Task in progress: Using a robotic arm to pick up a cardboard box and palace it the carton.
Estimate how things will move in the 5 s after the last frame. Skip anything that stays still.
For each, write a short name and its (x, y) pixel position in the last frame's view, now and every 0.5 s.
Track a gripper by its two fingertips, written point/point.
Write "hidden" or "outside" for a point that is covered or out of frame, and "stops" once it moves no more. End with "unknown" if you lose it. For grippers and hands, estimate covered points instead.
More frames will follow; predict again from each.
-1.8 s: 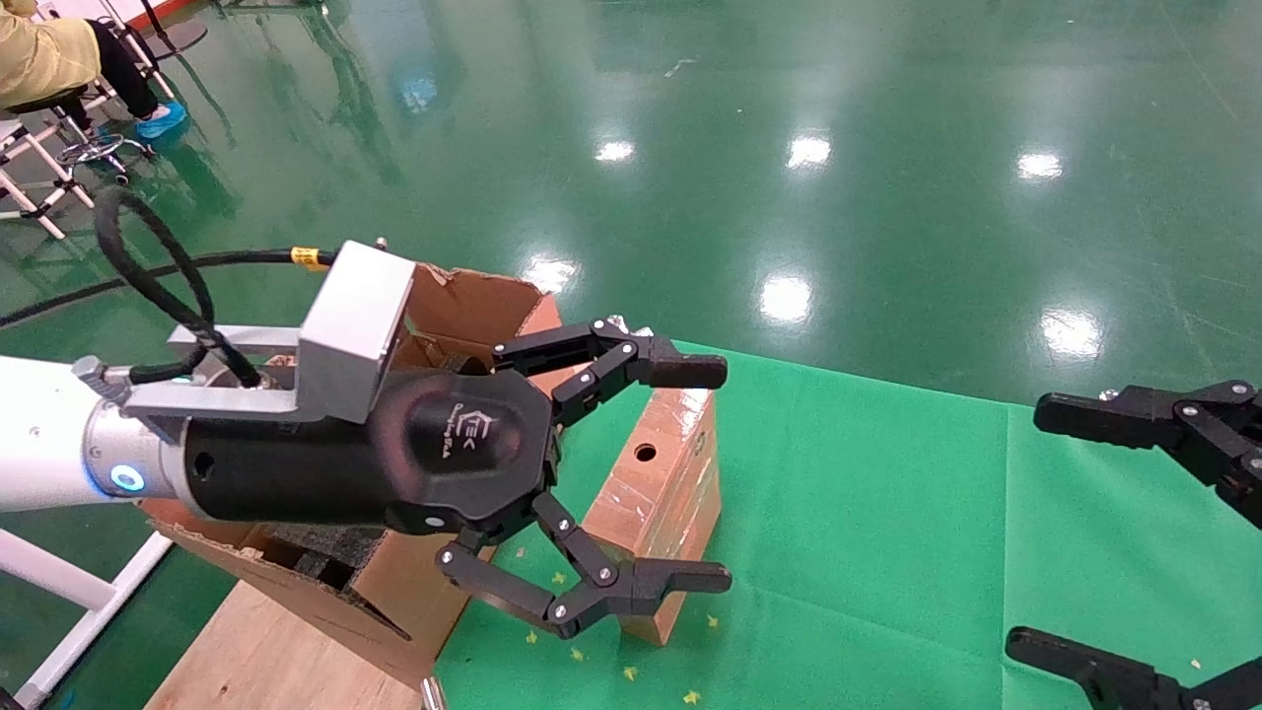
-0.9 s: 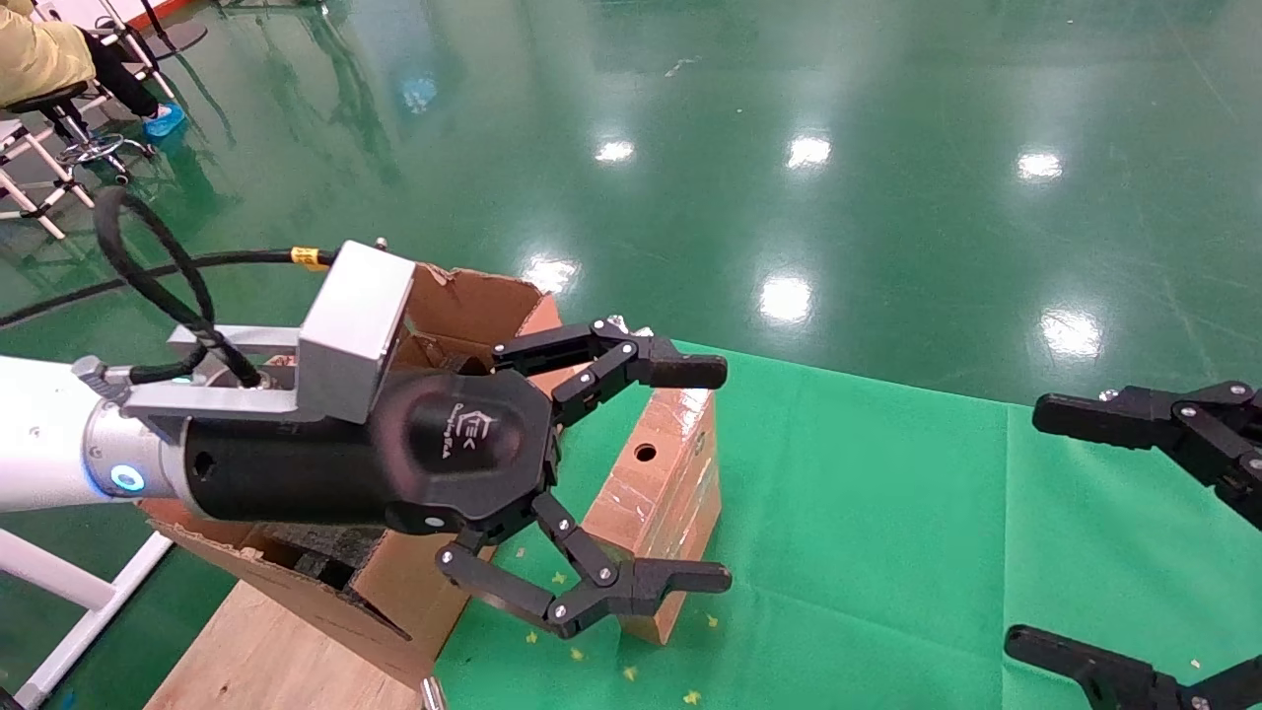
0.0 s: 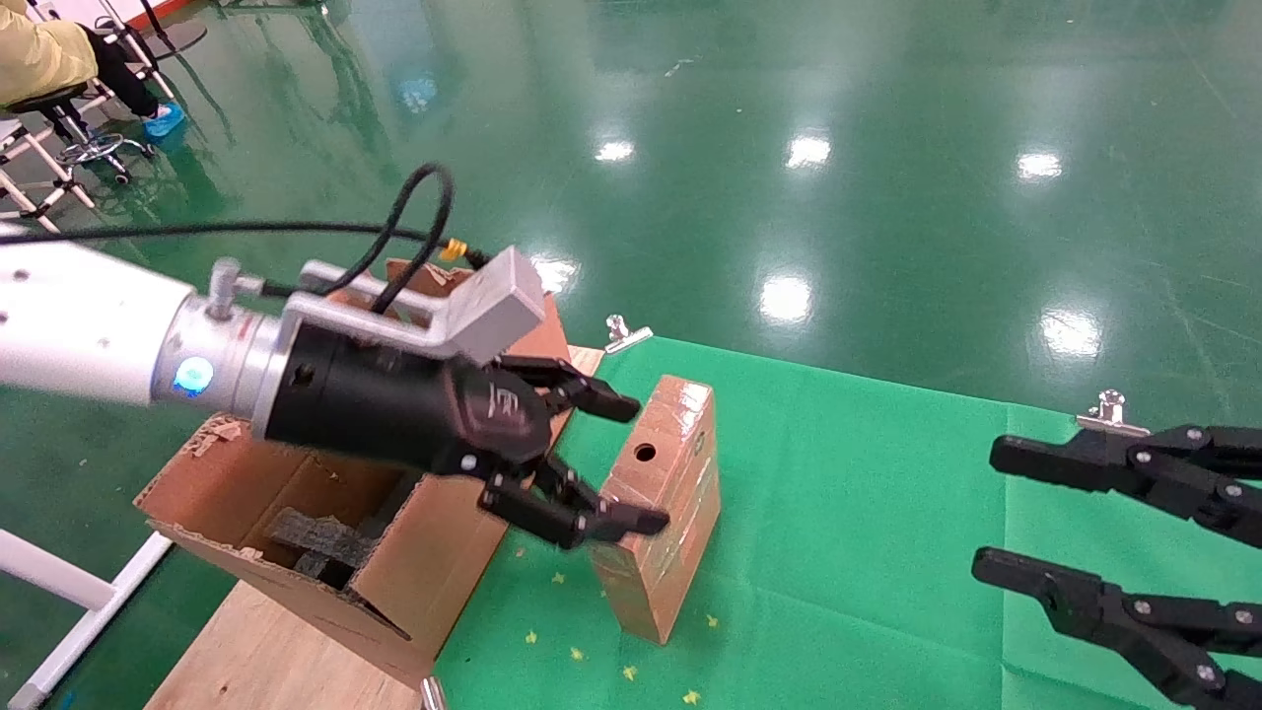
small taped cardboard box: (657, 507) (657, 507) (657, 507) (657, 507) (657, 507) (657, 507) (659, 451) (664, 358) (562, 247) (310, 191) (292, 296)
robot's left gripper: (644, 533)/(635, 431) (636, 515)/(619, 429) (643, 510)/(609, 445) (652, 539)/(618, 474) (658, 552)/(627, 485) (658, 550)/(629, 486) (659, 542)/(637, 497) (656, 444)/(644, 427) (498, 161)/(486, 154) (290, 201)/(277, 193) (257, 299)/(245, 293)
robot's right gripper: (1159, 653)/(1175, 526) (1149, 601)/(1155, 562) (1149, 586)/(1151, 575) (1149, 586)/(1151, 575) (1150, 586)/(1151, 574) (1150, 608)/(1157, 555) (1165, 664)/(1183, 518) outside/(1215, 495) outside/(1227, 488) stops

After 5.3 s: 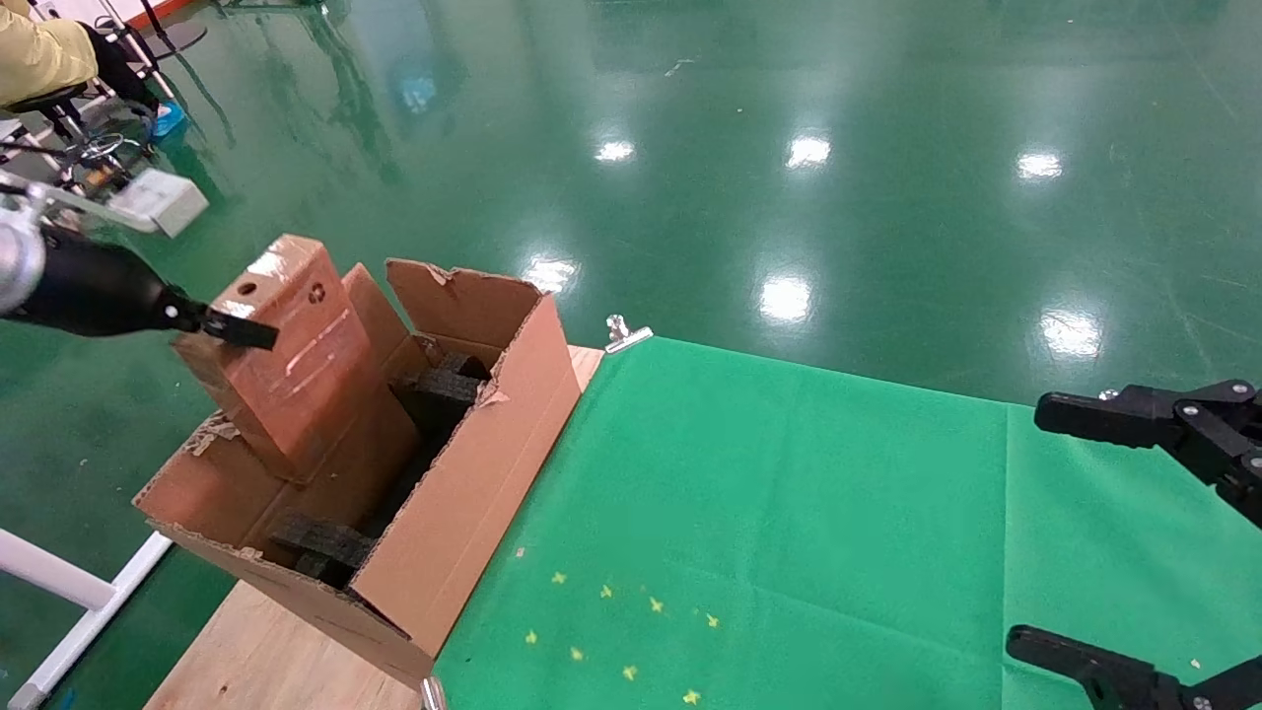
small taped cardboard box: (282, 359) (308, 402) (321, 424) (327, 441) (332, 455) (341, 465) (356, 477) (372, 490) (381, 497) stops
robot's left gripper: (273, 341)/(262, 336) (294, 386)/(283, 381) (302, 414)/(292, 409) (315, 446)/(306, 442) (326, 472)/(317, 467) (332, 470)/(323, 466) (332, 465)/(321, 461) (343, 457)/(319, 446) (386, 385)/(340, 373) (480, 248)/(434, 263) (526, 196)/(491, 227)

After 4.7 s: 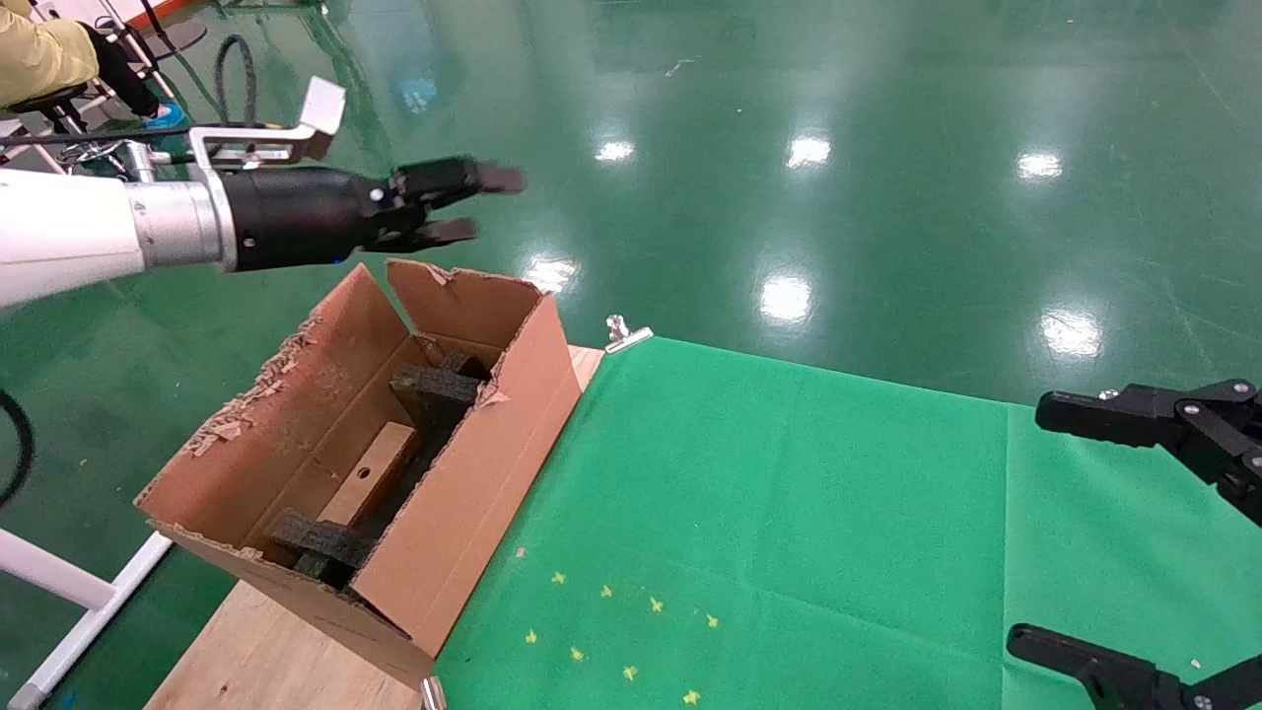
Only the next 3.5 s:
robot's left gripper: (509, 210)/(470, 237) (537, 205)/(501, 230) (593, 234)/(559, 232) (642, 295)/(614, 253) (678, 415)/(665, 311) (693, 599)/(703, 419) (692, 610)/(704, 425) (692, 596)/(702, 417)

